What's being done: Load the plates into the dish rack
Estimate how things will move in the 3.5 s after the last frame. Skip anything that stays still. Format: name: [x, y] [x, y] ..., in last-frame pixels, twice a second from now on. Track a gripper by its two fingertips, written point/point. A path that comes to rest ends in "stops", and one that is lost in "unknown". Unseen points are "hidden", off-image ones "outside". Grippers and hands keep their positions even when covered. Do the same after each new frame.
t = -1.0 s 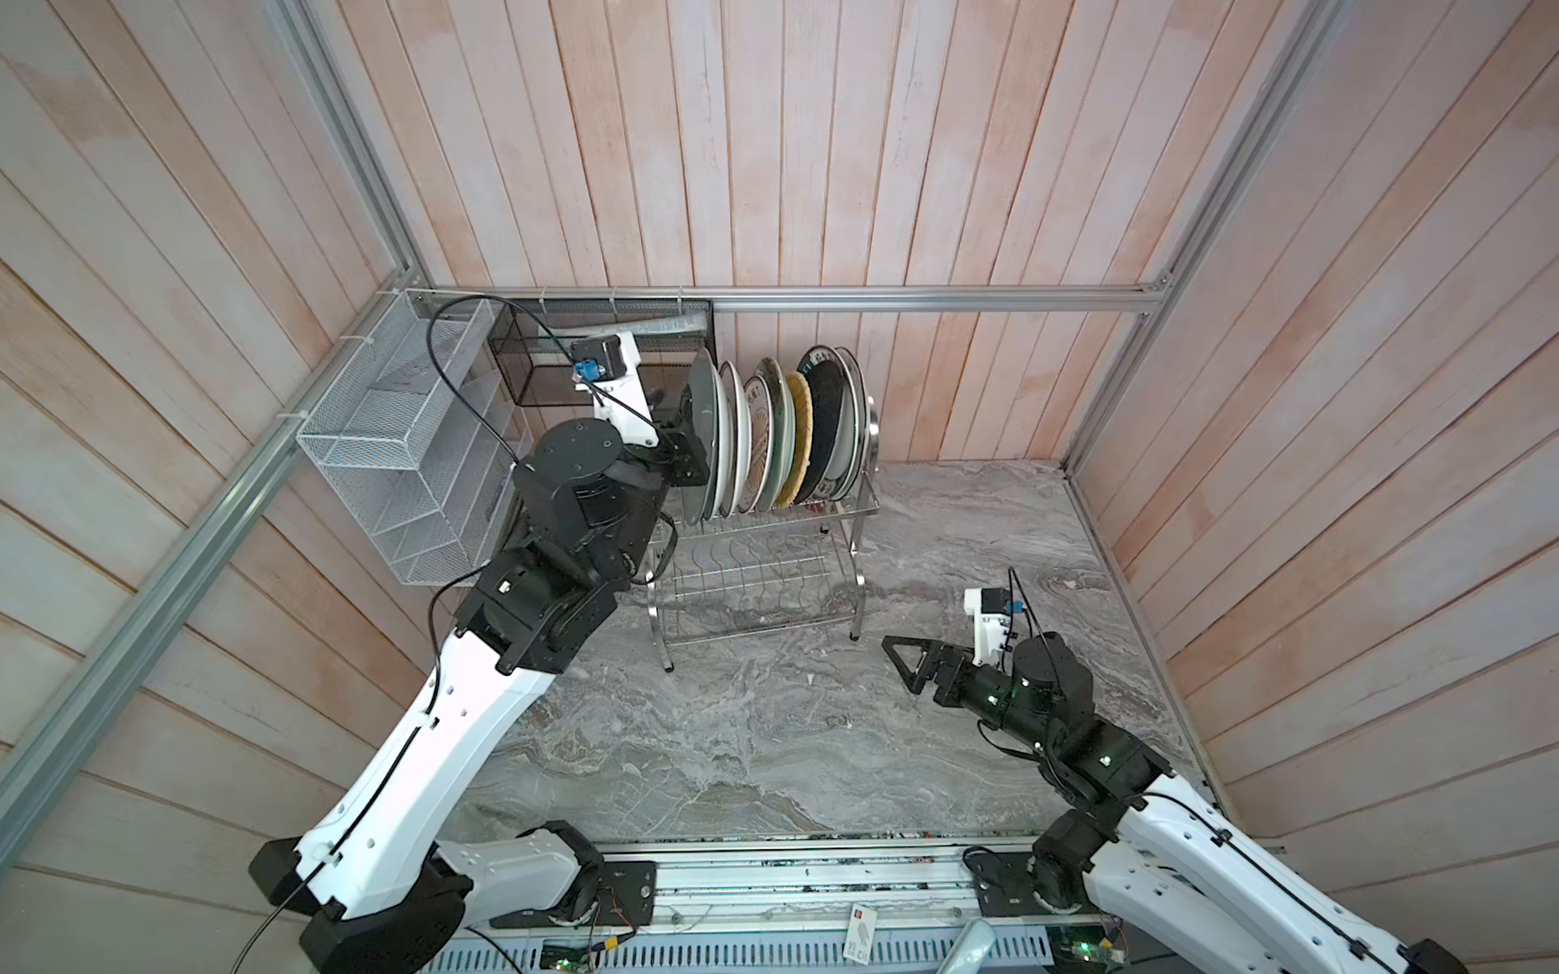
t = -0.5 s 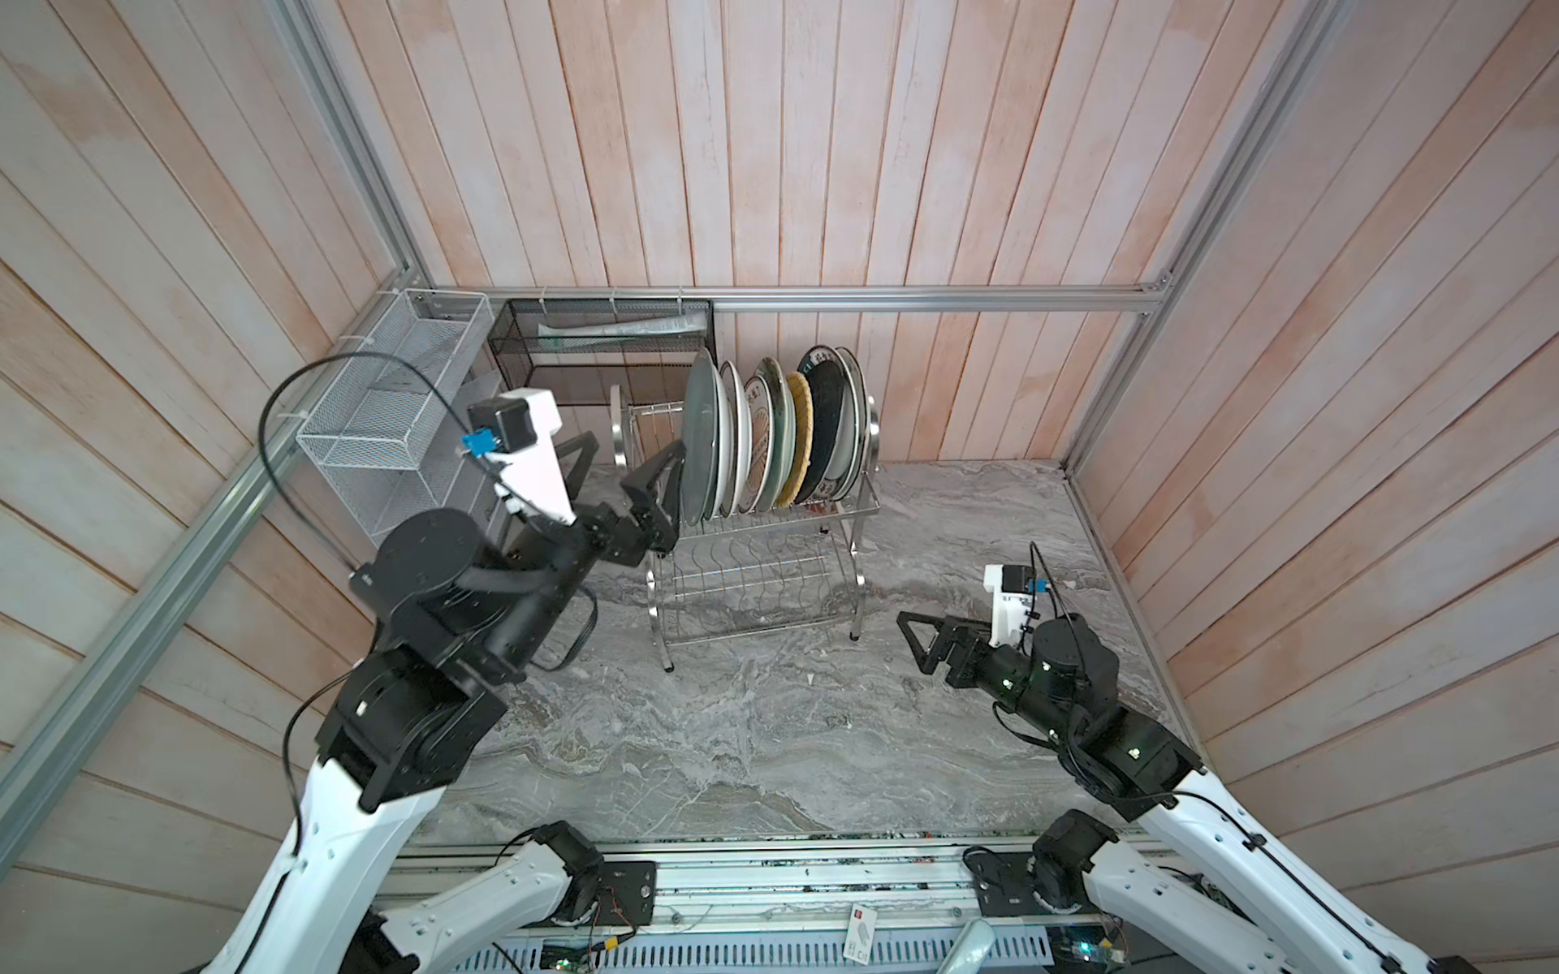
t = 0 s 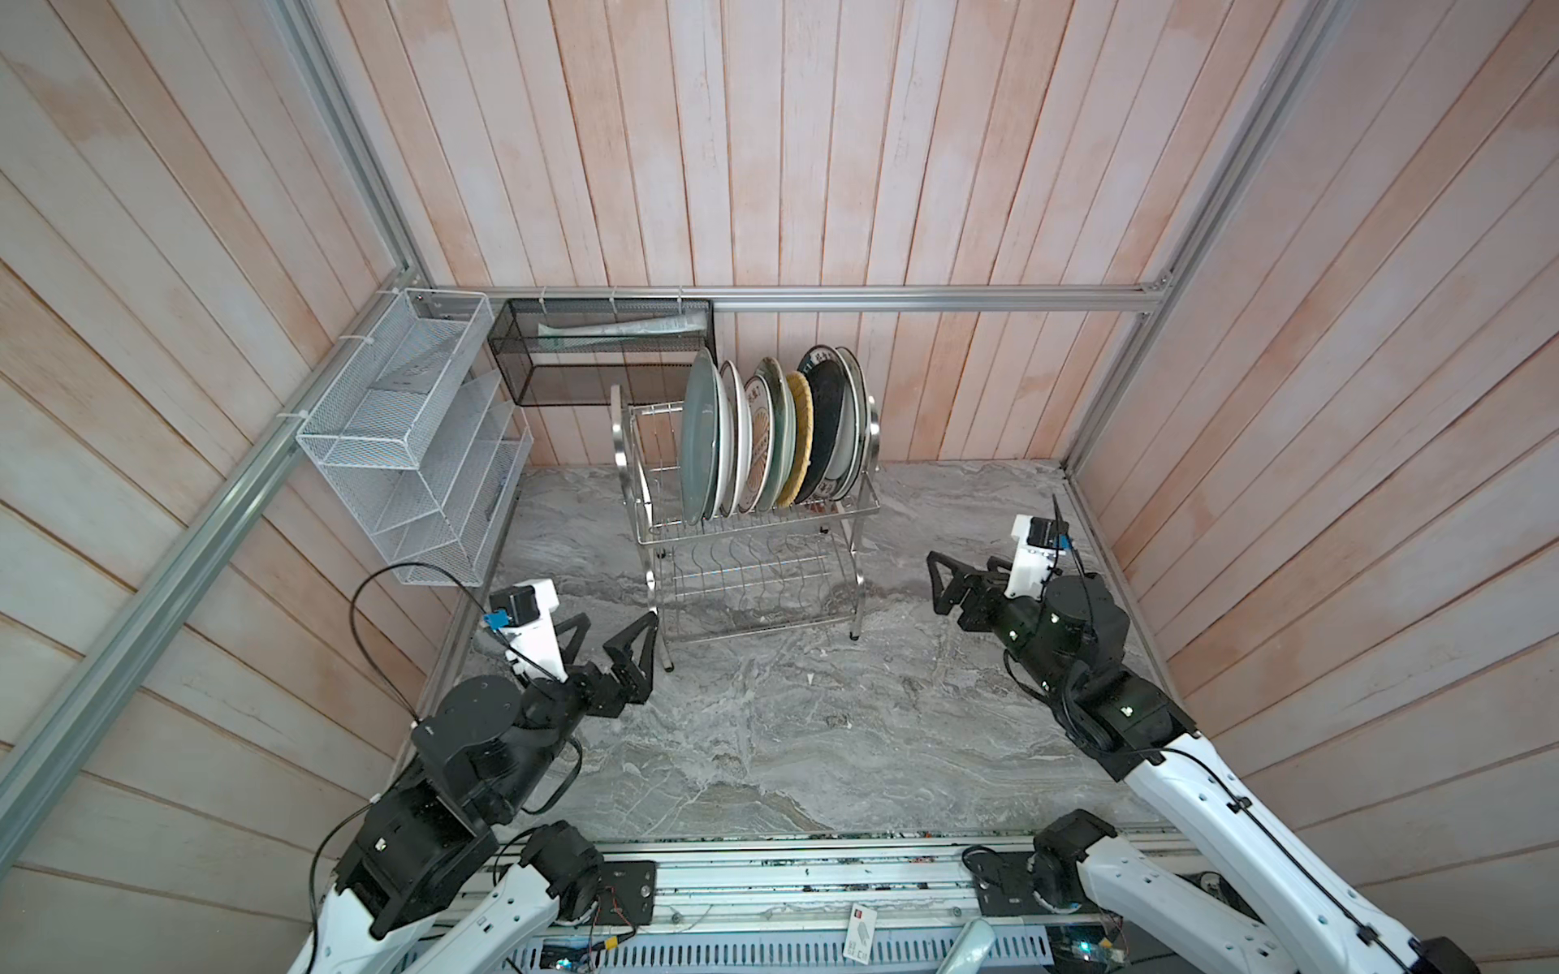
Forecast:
left gripper: [585, 616]/[655, 614] [531, 614]/[594, 601] [505, 632]/[571, 607] [515, 633]/[582, 606] [536, 614]/[606, 598] [540, 596]/[611, 583] stops
right gripper: [931, 555]/[994, 560] [972, 559]/[1032, 572] [993, 574]/[1058, 592] [1002, 589]/[1070, 605] [999, 593]/[1072, 606] [995, 586]/[1072, 600] stops

